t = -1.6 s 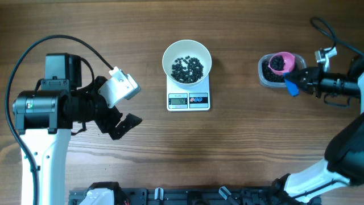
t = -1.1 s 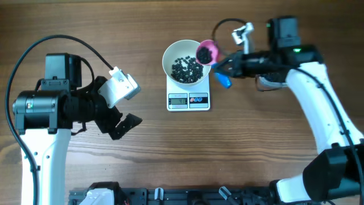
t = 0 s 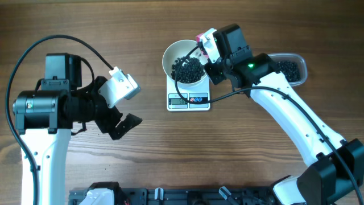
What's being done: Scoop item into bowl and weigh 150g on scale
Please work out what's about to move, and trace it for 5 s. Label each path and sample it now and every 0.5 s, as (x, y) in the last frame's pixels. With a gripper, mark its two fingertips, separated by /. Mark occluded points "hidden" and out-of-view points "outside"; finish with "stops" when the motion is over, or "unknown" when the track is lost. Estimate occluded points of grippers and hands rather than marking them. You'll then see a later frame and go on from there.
pink scoop with blue handle: (206, 50) (200, 53) (195, 56) hidden hidden hidden (292, 74) (290, 75) (288, 75) stops
robot's right gripper: (212, 61)/(213, 61) (205, 63)/(205, 63) (202, 69)/(202, 68) (203, 74)/(204, 74) (244, 61)/(245, 61) (294, 79)/(295, 79) (293, 82)/(294, 82) (280, 81)/(282, 80) (269, 81)/(295, 83) (304, 71)/(322, 99) (286, 98)/(286, 119)

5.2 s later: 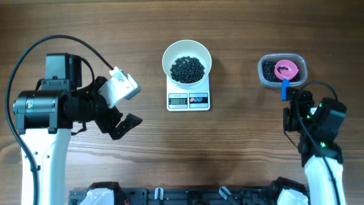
pink scoop with blue handle: (286, 75) (286, 75) (287, 75) (287, 75) (287, 77) (293, 76) (300, 69) (298, 68) (298, 72) hidden (286, 72)
robot's right gripper: (288, 88)/(286, 108) (289, 85)/(287, 98) (282, 84)/(280, 94) (284, 83)/(283, 89) (285, 82)/(285, 83) (290, 84)/(290, 84) (299, 78)/(299, 78) (301, 76)/(302, 76) (298, 82)/(298, 82) (294, 79)/(294, 79) (282, 84)/(283, 84)

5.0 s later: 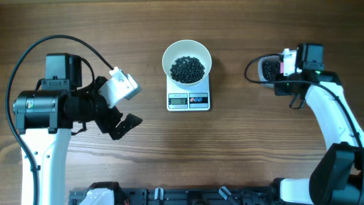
pink scoop with blue handle: (286, 72) (284, 76) (285, 75) (291, 73) (292, 65) (265, 54) (223, 55) (199, 57) (205, 57) (207, 57) (200, 54)
robot's right gripper: (282, 84)/(283, 84) (282, 85)/(282, 85) (279, 85)/(279, 86) (291, 84)/(291, 85) (291, 77)/(291, 78) (269, 71)/(269, 71) (213, 69)/(213, 69) (200, 72)/(201, 72) (213, 73)/(213, 73) (212, 76)/(213, 76) (209, 72)/(210, 71)

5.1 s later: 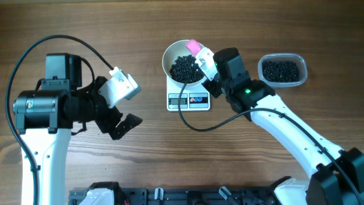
pink scoop with blue handle: (198, 54) (256, 35) hidden hidden hidden (278, 71) (278, 66) (278, 60) (279, 55) (224, 52) (202, 60)
robot's right gripper: (209, 70)/(209, 69) (208, 52)/(208, 52) (291, 92)/(292, 92) (298, 83)/(298, 83) (275, 84)/(276, 84) (278, 80)/(278, 80) (291, 81)/(291, 81) (299, 82)/(300, 83) (283, 69)/(283, 69) (232, 66)/(232, 67) (211, 72)/(211, 71)

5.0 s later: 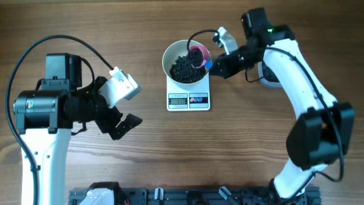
pink scoop with blue handle: (202, 60) (199, 58) (201, 53) (201, 51) (200, 51) (195, 54) (265, 51) (253, 41) (214, 40) (196, 62) (193, 66)
robot's right gripper: (211, 72)/(211, 71) (208, 70)/(208, 70) (210, 64)/(210, 63) (211, 63)/(211, 63) (211, 63)/(211, 63) (199, 70)/(200, 70) (268, 65)/(269, 65) (301, 70)/(302, 70) (212, 62)/(212, 61) (211, 71)/(211, 70) (203, 77)/(204, 77)

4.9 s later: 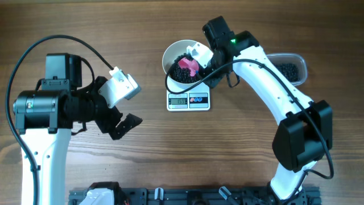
pink scoop with blue handle: (192, 68) (199, 58) (208, 51) (200, 45) (197, 45) (194, 45) (200, 40) (256, 51) (279, 68) (267, 80) (253, 103)
robot's right gripper: (204, 78)/(204, 78) (208, 70)/(208, 69) (215, 65)/(215, 64) (201, 54)/(201, 54) (207, 62)/(208, 62) (204, 59)/(204, 59) (197, 59)/(198, 59) (256, 58)/(257, 58) (295, 74)/(295, 74) (264, 96)/(265, 96) (237, 123)/(238, 123)

